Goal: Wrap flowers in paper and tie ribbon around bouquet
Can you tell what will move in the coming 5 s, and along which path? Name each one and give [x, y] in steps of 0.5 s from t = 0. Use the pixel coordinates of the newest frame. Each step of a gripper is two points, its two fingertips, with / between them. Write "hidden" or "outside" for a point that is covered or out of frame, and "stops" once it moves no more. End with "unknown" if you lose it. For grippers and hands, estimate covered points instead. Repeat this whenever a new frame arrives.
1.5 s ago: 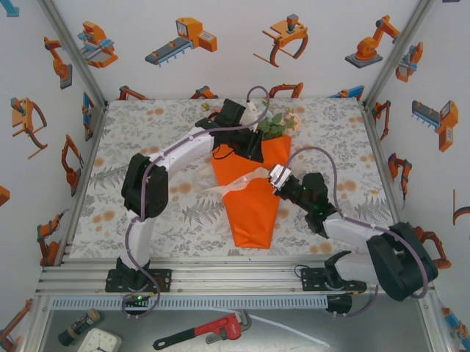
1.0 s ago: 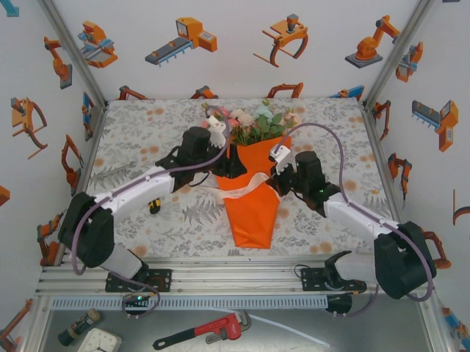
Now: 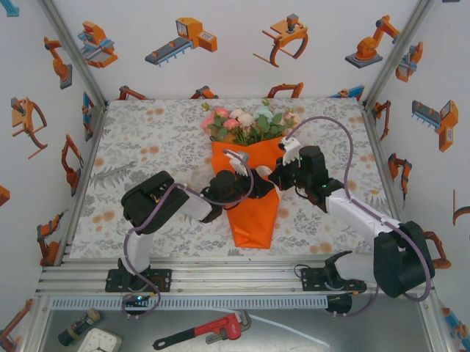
flower bouquet in orange paper: [251, 169] [251, 169] [251, 169] [251, 169] [251, 169] [251, 169] [251, 169] [251, 168] [251, 165] [248, 160] [249, 159]
robot's left gripper: [264, 172]/[271, 174] [273, 169]/[275, 170] [257, 163]/[257, 163] [246, 170]/[246, 170] [247, 168]/[247, 168] [191, 152]/[202, 147] [192, 181]/[201, 172] [183, 174]/[183, 174] [152, 182]/[152, 182] [130, 190]/[130, 190] [138, 165]/[152, 152]
robot's right gripper: [271, 167]/[271, 167] [272, 164]/[272, 164] [277, 166]/[286, 164] [270, 181]/[278, 176] [257, 184]/[262, 179] [265, 166]/[265, 166] [265, 168]/[265, 168] [312, 156]/[312, 156] [354, 184]/[354, 184] [371, 195]/[371, 195] [361, 165]/[370, 181]

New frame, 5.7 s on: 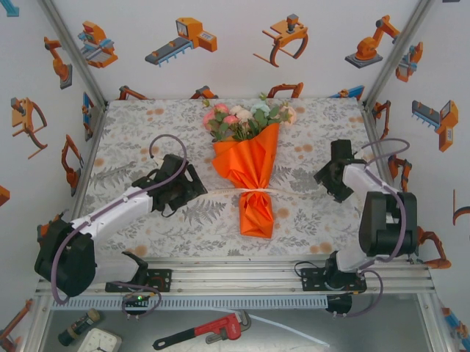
flower bouquet in orange paper: [250, 159] [250, 159] [250, 159] [250, 159] [252, 159] [252, 157] [246, 151] stops
sheer cream ribbon: [252, 191] [257, 191] [257, 191] [256, 191] [257, 190] [257, 187] [253, 183] stops
robot's left gripper: [178, 189]/[195, 180] [166, 201]/[184, 187] [155, 185]/[169, 173] [205, 166]/[222, 175] [232, 174]/[244, 190] [241, 185]/[241, 185] [224, 177]/[224, 177] [210, 175]/[212, 175] [165, 159]/[183, 156] [143, 185]/[161, 175] [138, 185]/[158, 175]
robot's right gripper: [332, 179]/[345, 192] [343, 171]/[343, 171] [329, 149]/[337, 155] [278, 188]/[288, 176] [271, 192]/[272, 190] [268, 182]/[268, 182] [282, 171]/[282, 171] [302, 171]/[302, 171] [321, 161]/[332, 167] [325, 177]/[333, 187] [335, 152]/[335, 152]

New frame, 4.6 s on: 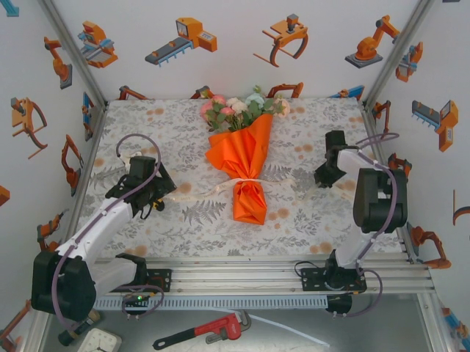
sheer cream ribbon: [254, 182] [250, 180] [248, 180] [248, 180] [248, 180] [247, 180] [245, 179] [242, 178] [239, 177] [237, 177] [234, 176]
robot's left gripper: [142, 185]/[161, 175] [145, 180]/[160, 175] [182, 178]/[191, 186] [209, 185]/[212, 190] [207, 185]/[210, 191] [225, 163]/[225, 163] [242, 157]/[242, 157] [251, 159]/[251, 159] [252, 158]/[252, 158] [252, 157]/[252, 157] [235, 143]/[244, 149]
robot's right gripper: [329, 178]/[332, 182] [332, 142]/[332, 142] [324, 140]/[324, 140] [322, 142]/[322, 142] [325, 139]/[325, 139] [320, 140]/[320, 140] [285, 126]/[285, 126] [246, 113]/[260, 129] [258, 161]/[266, 158] [244, 166]/[250, 157] [244, 163]/[244, 163]

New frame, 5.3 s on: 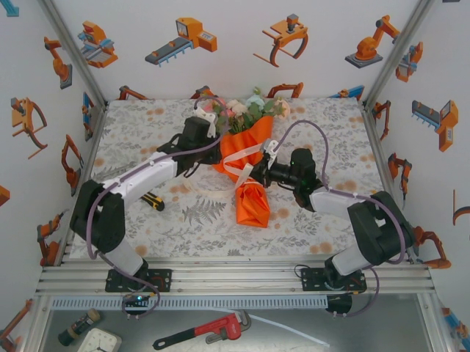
sheer cream ribbon: [231, 175] [228, 175] [226, 175] [225, 176] [225, 177] [225, 179] [226, 180] [226, 181] [231, 184] [238, 188] [238, 190]
robot's left gripper: [212, 143]/[220, 144] [219, 151]/[226, 151] [225, 151]/[225, 151] [192, 150]/[200, 150] [211, 155]/[220, 160] [234, 161]/[240, 172] [241, 168]/[241, 168] [218, 156]/[218, 156] [213, 167]/[213, 167] [261, 171]/[261, 171] [244, 167]/[254, 172]
robot's right gripper: [245, 164]/[245, 164] [245, 163]/[245, 163] [245, 162]/[245, 162] [246, 161]/[246, 161] [246, 161]/[246, 161] [247, 161]/[247, 161] [246, 162]/[246, 162] [248, 160]/[248, 160] [249, 158]/[249, 158] stops

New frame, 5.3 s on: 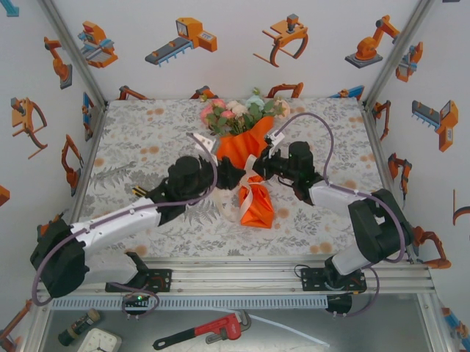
robot's left gripper: [227, 153]/[239, 157] [227, 146]/[238, 144] [243, 150]/[243, 150] [235, 149]/[235, 149] [235, 149]/[235, 149] [231, 149]/[231, 149] [229, 151]/[229, 151] [200, 170]/[208, 167] [221, 158]/[230, 163] [238, 175]/[245, 176] [245, 177]/[245, 177]
robot's right gripper: [250, 155]/[250, 155] [244, 161]/[244, 161] [244, 161]/[244, 161] [255, 166]/[261, 165] [245, 176]/[252, 176] [250, 170]/[250, 170] [259, 164]/[259, 164] [247, 174]/[247, 174] [245, 176]/[245, 176] [243, 175]/[243, 175] [242, 173]/[245, 172]

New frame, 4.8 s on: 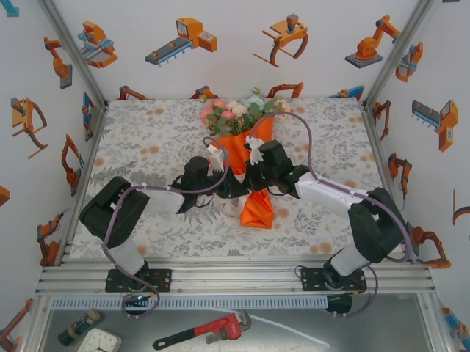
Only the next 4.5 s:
robot's left gripper: [243, 178]/[247, 179] [244, 173]/[244, 173] [244, 166]/[244, 166] [247, 163]/[247, 163] [253, 166]/[253, 166] [260, 170]/[260, 170] stops
robot's right gripper: [243, 174]/[243, 174] [254, 161]/[260, 160] [263, 167]/[267, 167] [259, 167]/[259, 167] [255, 168]/[255, 168] [256, 173]/[262, 173] [280, 165]/[283, 166] [272, 165]/[276, 169] [269, 168]/[272, 172] [269, 168]/[269, 168]

